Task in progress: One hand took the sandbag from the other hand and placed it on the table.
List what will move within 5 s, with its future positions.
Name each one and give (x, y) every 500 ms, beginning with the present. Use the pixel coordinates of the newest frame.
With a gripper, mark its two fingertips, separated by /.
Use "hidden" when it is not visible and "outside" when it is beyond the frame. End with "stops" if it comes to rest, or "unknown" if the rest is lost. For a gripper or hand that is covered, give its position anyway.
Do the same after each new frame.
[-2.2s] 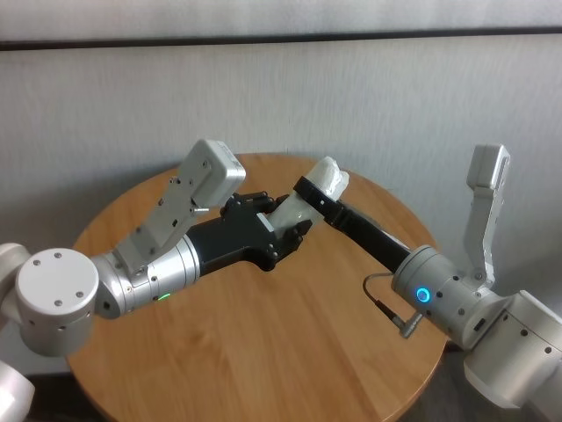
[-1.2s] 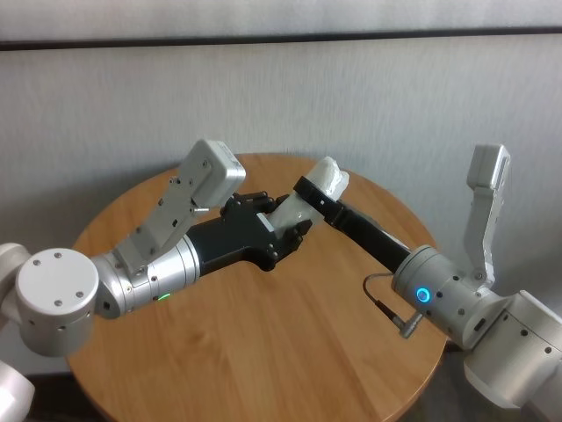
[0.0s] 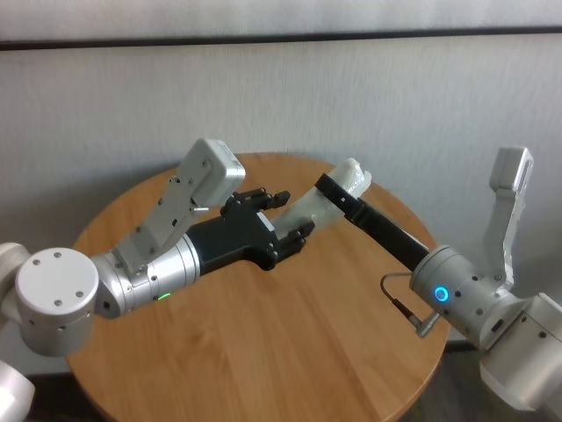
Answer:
white sandbag: (321, 200) (323, 202) (324, 202) (325, 203) (327, 205) (327, 207) (327, 207) (335, 206) (355, 205) (378, 208) (400, 214)
robot's left gripper: (290, 187)/(312, 214) (285, 180)/(318, 221) (280, 177)/(318, 224) (263, 176)/(304, 220) (228, 173)/(274, 214) (190, 173)/(239, 210) (179, 175)/(230, 210) stops
robot's right gripper: (320, 175)/(337, 187) (325, 174)/(342, 187) (327, 173)/(344, 185) (329, 173)/(346, 185) (330, 173)/(348, 186) (330, 174)/(348, 187) (330, 175)/(348, 187) (338, 174)/(356, 186) (357, 174)/(376, 186) (379, 178)/(399, 189) (399, 185)/(420, 196)

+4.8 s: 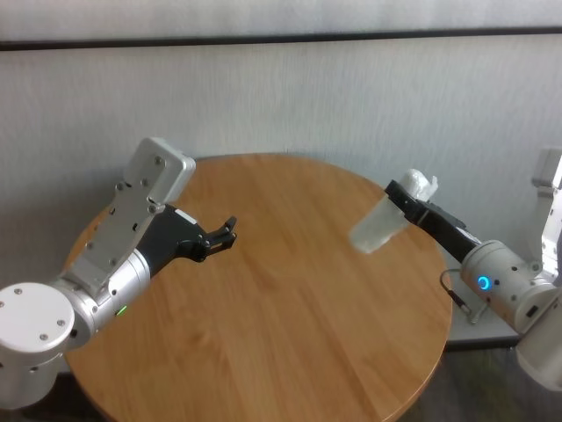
white sandbag: (392, 211) (413, 218) (426, 233) (430, 240) (426, 247) (421, 254) (417, 254) (408, 255) stops
robot's right gripper: (391, 182)/(412, 193) (409, 192)/(431, 202) (418, 204)/(443, 213) (419, 213)/(445, 219) (412, 222)/(438, 226) (406, 229)/(433, 231) (403, 228)/(438, 230) (400, 227)/(442, 230) (399, 227)/(443, 230) (399, 227)/(442, 230) (381, 226)/(425, 226)

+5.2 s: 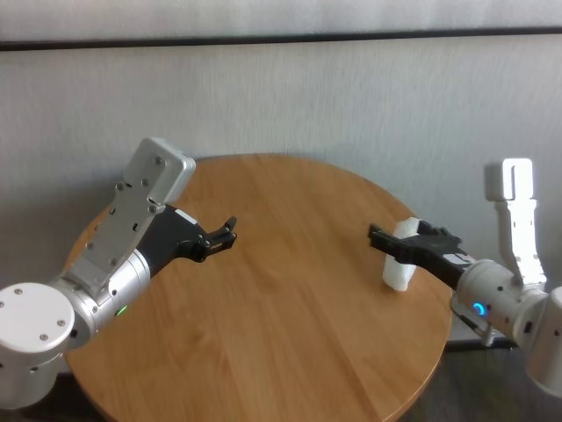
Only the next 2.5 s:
robot's right gripper: (365, 226)/(409, 224) (318, 224)/(363, 219) (288, 222)/(334, 214) (280, 219)/(326, 211) stops

